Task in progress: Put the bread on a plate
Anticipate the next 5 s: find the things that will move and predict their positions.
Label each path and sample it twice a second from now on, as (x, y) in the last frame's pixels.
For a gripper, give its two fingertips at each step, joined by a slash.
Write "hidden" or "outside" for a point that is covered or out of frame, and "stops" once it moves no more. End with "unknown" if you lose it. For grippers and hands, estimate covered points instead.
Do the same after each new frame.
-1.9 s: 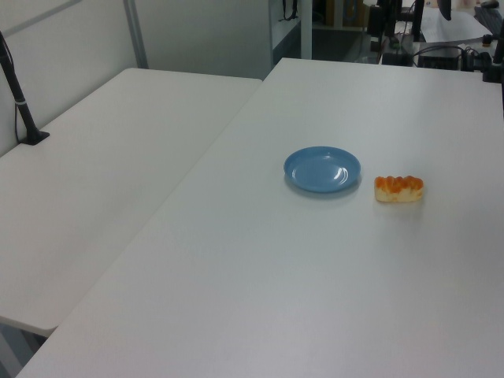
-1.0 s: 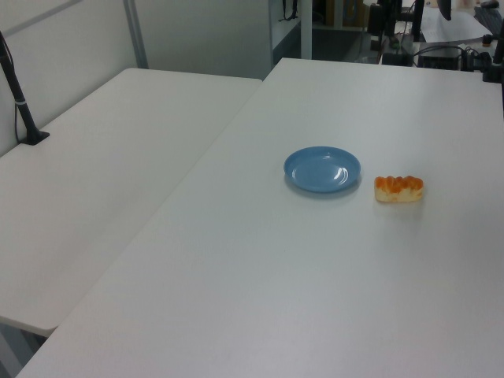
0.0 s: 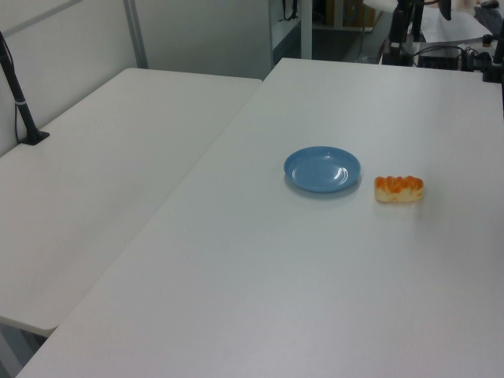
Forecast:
bread with orange top: (398, 189) (398, 189) (398, 189) (398, 189) (398, 189) (398, 189) (398, 189) (398, 189) (397, 188) (387, 163) (362, 121)
gripper: (400, 42)/(392, 56) (403, 66)/(404, 79) (398, 98)/(402, 114) (395, 129)/(401, 146) (398, 148)/(404, 166) (401, 163)/(406, 184) (399, 172)/(403, 193) (399, 177)/(403, 195) (398, 186)/(399, 196) (392, 164)/(392, 173) (367, 114)/(365, 121)

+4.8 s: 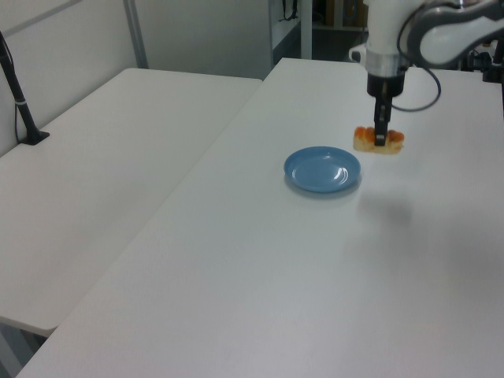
bread with orange top: (378, 141) (348, 106) (330, 123) (324, 142) (320, 155) (315, 169) (314, 173) stops
gripper: (381, 138)/(380, 145) (351, 102)/(347, 107) (330, 117)/(325, 122) (330, 138)/(325, 144) (324, 153)/(318, 160) (326, 147)/(314, 162) (325, 129)/(309, 147) (365, 43)/(353, 61) (392, 11)/(380, 26) (391, 19)/(377, 33) (391, 20)/(377, 34)

